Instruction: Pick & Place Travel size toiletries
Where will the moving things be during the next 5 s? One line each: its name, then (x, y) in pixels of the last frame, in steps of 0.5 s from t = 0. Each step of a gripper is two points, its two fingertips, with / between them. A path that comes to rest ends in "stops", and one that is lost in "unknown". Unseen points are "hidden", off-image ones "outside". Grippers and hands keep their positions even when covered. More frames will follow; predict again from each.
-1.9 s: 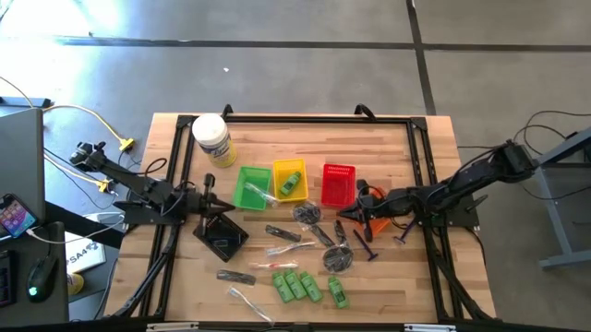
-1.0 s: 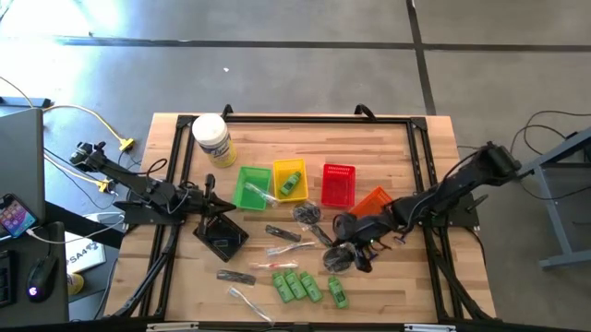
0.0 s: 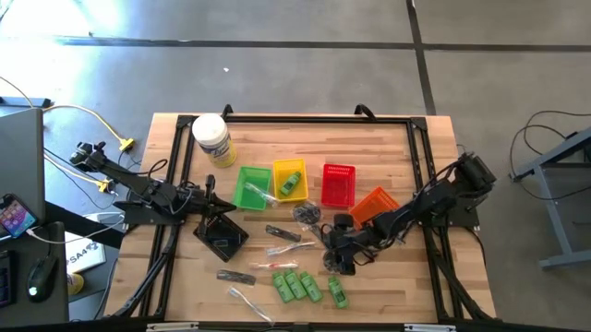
round black item in clear bag: (337, 259) (336, 259) (332, 258) (326, 256) (328, 247) (343, 226) (373, 210) stops
robot's right gripper: (328, 258)/(327, 244) (330, 258)/(328, 248) (327, 259)/(325, 251) (324, 253)/(324, 253) (318, 246)/(318, 246) (346, 215)/(346, 215) (383, 197)/(383, 197) (384, 197)/(384, 197) (382, 200)/(382, 200) (381, 201)/(381, 201) (379, 192)/(379, 192)

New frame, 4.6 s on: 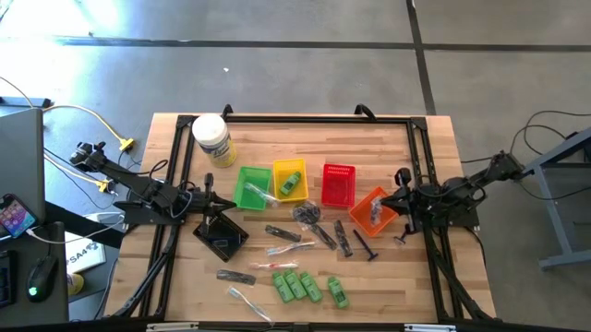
robot's right gripper: (380, 202)/(380, 202) (378, 190)/(378, 190) (376, 197)/(376, 197) (370, 201)/(370, 201) (369, 204)/(369, 204) (369, 205)/(369, 204) (367, 202)/(367, 194) (341, 217)/(341, 214) (328, 242)/(328, 237) (322, 244)/(323, 235) (319, 242)/(320, 233)

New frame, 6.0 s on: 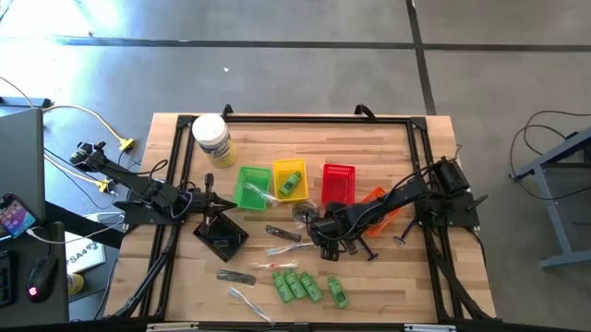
wrapped black comb: hidden hidden (313, 225) (328, 228) (354, 205) (364, 202) (374, 199) (378, 198) (376, 193) (363, 183) (343, 174)
robot's right gripper: (323, 242)/(325, 230) (324, 237)/(324, 236) (319, 237)/(319, 236) (321, 232)/(321, 231) (353, 208)/(353, 208) (370, 200)/(370, 200) (373, 202)/(372, 202) (373, 202)/(373, 202) (372, 198)/(372, 197) (363, 184)/(363, 184) (340, 171)/(340, 171)

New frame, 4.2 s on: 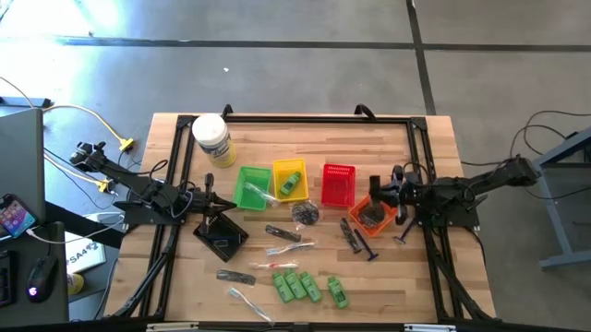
wrapped black comb: (375, 189) (355, 179) (335, 170) (332, 172) (333, 178) (333, 183) (334, 185) stops
robot's right gripper: (370, 190)/(370, 190) (355, 179)/(355, 178) (333, 172)/(333, 171) (337, 189)/(338, 189) (340, 187)/(340, 187) (338, 187)/(339, 186) (339, 184)/(339, 184) (337, 189)/(337, 189) (331, 191)/(336, 187) (324, 184)/(327, 178) (357, 181)/(357, 178)

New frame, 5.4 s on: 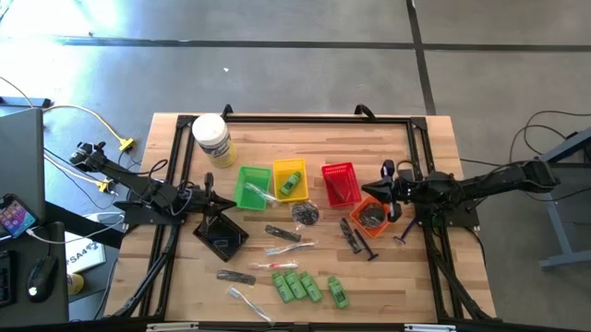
robot's left gripper: (237, 204)/(237, 204) (237, 204)/(237, 204) (236, 208)/(236, 208) (236, 208)/(236, 208) (235, 205)/(235, 205) (247, 204)/(247, 204) (274, 226)/(273, 235) (285, 264)/(277, 278) (291, 286)/(281, 298) (288, 285)/(277, 296) (286, 282)/(276, 293)
robot's right gripper: (362, 187)/(362, 186) (362, 189)/(362, 189) (366, 191)/(366, 191) (368, 193)/(368, 193) (368, 195)/(368, 195) (368, 197)/(368, 197) (367, 193)/(367, 193) stops

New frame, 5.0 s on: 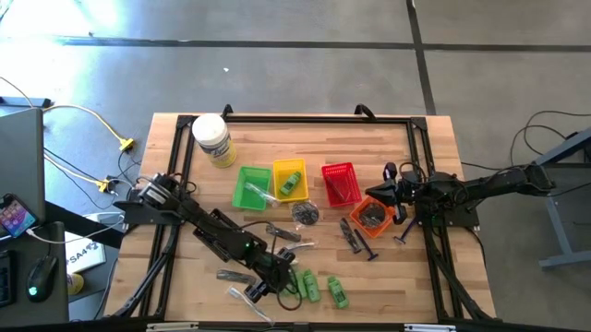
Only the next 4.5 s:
small green bottle: (283, 285) (268, 279) (254, 274) (240, 268) (230, 247) (227, 241) (232, 224) (243, 199) (261, 185) (284, 183)
robot's left gripper: (286, 282)/(276, 293) (283, 287)/(276, 295) (274, 288)/(268, 293) (248, 270)/(241, 275) (235, 245)/(230, 252) (236, 241)/(231, 248) (243, 223)/(240, 231) (248, 188)/(248, 197) (271, 169)/(269, 176) (291, 170)/(287, 174)

